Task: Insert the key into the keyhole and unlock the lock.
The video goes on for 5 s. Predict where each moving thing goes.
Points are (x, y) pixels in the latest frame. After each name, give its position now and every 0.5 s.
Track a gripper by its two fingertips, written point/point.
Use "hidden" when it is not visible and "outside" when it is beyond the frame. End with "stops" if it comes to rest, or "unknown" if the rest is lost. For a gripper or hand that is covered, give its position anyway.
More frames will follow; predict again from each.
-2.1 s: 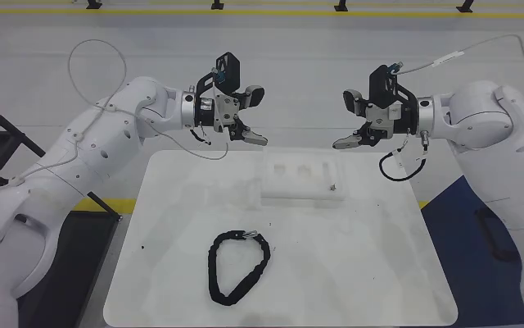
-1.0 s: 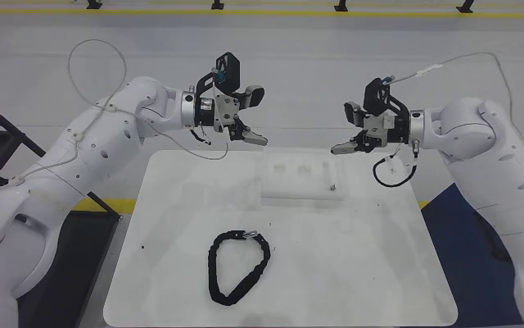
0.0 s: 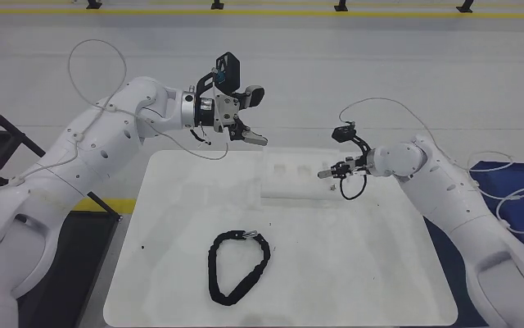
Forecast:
small silver key: (332, 188) (332, 188) (332, 188) (332, 188) (332, 188) (332, 187) (330, 182) (327, 178) (314, 185) (317, 181) (325, 175)
robot's right gripper: (317, 176)/(345, 166) (312, 179)/(342, 180) (312, 179)/(342, 180) (308, 184)/(345, 184) (321, 189)/(339, 189) (326, 187)/(334, 188) (331, 185)/(331, 185) (326, 177)/(326, 177) (313, 182)/(314, 182) (325, 177)/(325, 177) (330, 172)/(330, 173)

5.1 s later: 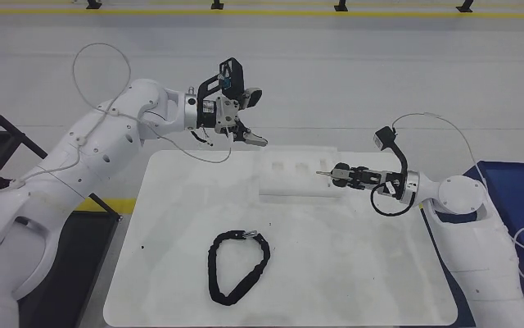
small silver key: (327, 174) (327, 174) (327, 174) (327, 174) (327, 174) (327, 174) (327, 174) (327, 174) (327, 178) (332, 184) (339, 183)
black sleeved chain lock: (238, 266) (238, 266) (238, 266) (238, 266) (238, 266) (238, 266) (238, 266) (240, 263) (252, 248) (273, 226) (285, 215)
robot's left gripper: (259, 94)/(265, 146) (253, 151)/(255, 197) (251, 185)/(247, 228) (251, 187)/(247, 230) (245, 204)/(243, 247) (247, 214)/(242, 258) (248, 219)/(245, 253) (252, 233)/(252, 234) (266, 217)/(266, 219) (274, 201)/(274, 203) (293, 198)/(293, 200)
robot's right gripper: (330, 172)/(330, 173) (330, 172)/(330, 173) (330, 172)/(330, 173) (330, 172)/(330, 173) (330, 172)/(330, 173) (330, 172)/(330, 173) (330, 172)/(330, 173) (330, 172)/(330, 173) (329, 173)/(329, 173) (337, 184)/(337, 184) (342, 181)/(343, 181)

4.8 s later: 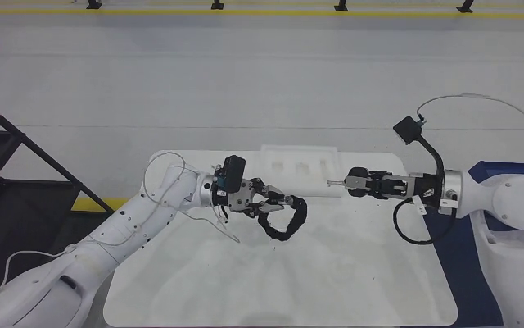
small silver key: (340, 183) (339, 183) (333, 205) (329, 212) (327, 212) (323, 213) (323, 213) (322, 213) (321, 213) (319, 213) (317, 214)
black sleeved chain lock: (282, 216) (288, 213) (293, 225) (298, 221) (302, 227) stops
robot's left gripper: (286, 201)/(285, 203) (293, 198)/(293, 200) (301, 206)/(300, 208) (304, 209)/(304, 211) (308, 208)/(308, 210) (310, 210)/(310, 212) (311, 211)/(311, 213) (311, 212)/(311, 214) (311, 212)/(311, 214) (314, 213)/(313, 214) (315, 214)/(315, 216)
robot's right gripper: (343, 181)/(343, 181) (342, 181)/(343, 181) (336, 205)/(336, 204) (330, 208)/(331, 208) (329, 210)/(329, 209) (323, 212)/(323, 211) (322, 211)/(323, 211) (323, 211)/(324, 211) (323, 211)/(324, 211) (320, 212)/(321, 211) (318, 212)/(318, 211)

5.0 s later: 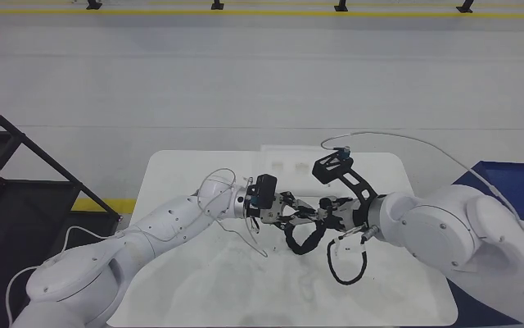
black sleeved chain lock: (305, 230) (302, 230) (296, 230) (290, 229) (287, 229) (285, 230) (284, 230) (285, 230) (286, 231) (290, 234) (291, 234)
robot's left gripper: (315, 214)/(315, 216) (312, 210)/(312, 211) (299, 217)/(298, 219) (301, 210)/(301, 212) (302, 210)/(302, 212) (302, 212)/(301, 213) (302, 211)/(302, 213) (302, 212)/(302, 213) (302, 213)/(301, 215) (303, 216)/(303, 218) (304, 218)/(304, 219)
robot's right gripper: (318, 212)/(318, 211) (299, 226)/(332, 193) (301, 239)/(334, 190) (312, 241)/(335, 181) (317, 241)/(321, 177) (310, 214)/(310, 204) (313, 222)/(315, 196) (317, 215)/(319, 198) (312, 216)/(313, 204) (308, 216)/(310, 204) (310, 212)/(312, 207)

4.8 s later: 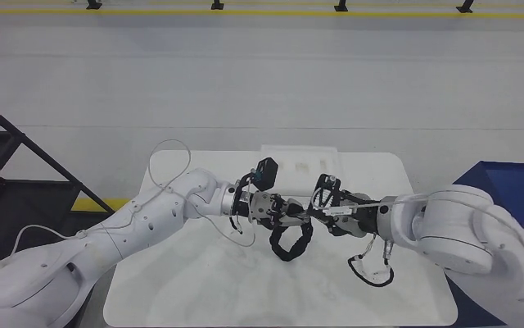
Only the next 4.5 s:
small silver key: (313, 214) (311, 211) (310, 208) (307, 208) (301, 217) (295, 226) stops
robot's left gripper: (304, 217)/(304, 219) (304, 217)/(304, 219) (303, 215)/(303, 216) (295, 211)/(295, 213) (280, 214)/(280, 215) (274, 224)/(274, 226) (278, 179)/(279, 218) (263, 117)/(264, 168) (258, 103)/(261, 154) (258, 103)/(261, 154)
robot's right gripper: (311, 214)/(314, 206) (307, 213)/(310, 209) (309, 200)/(311, 199) (309, 206)/(325, 192) (309, 234)/(337, 187) (310, 237)/(334, 189) (316, 221)/(333, 173) (327, 184)/(338, 133) (331, 169)/(339, 117) (331, 169)/(339, 117)

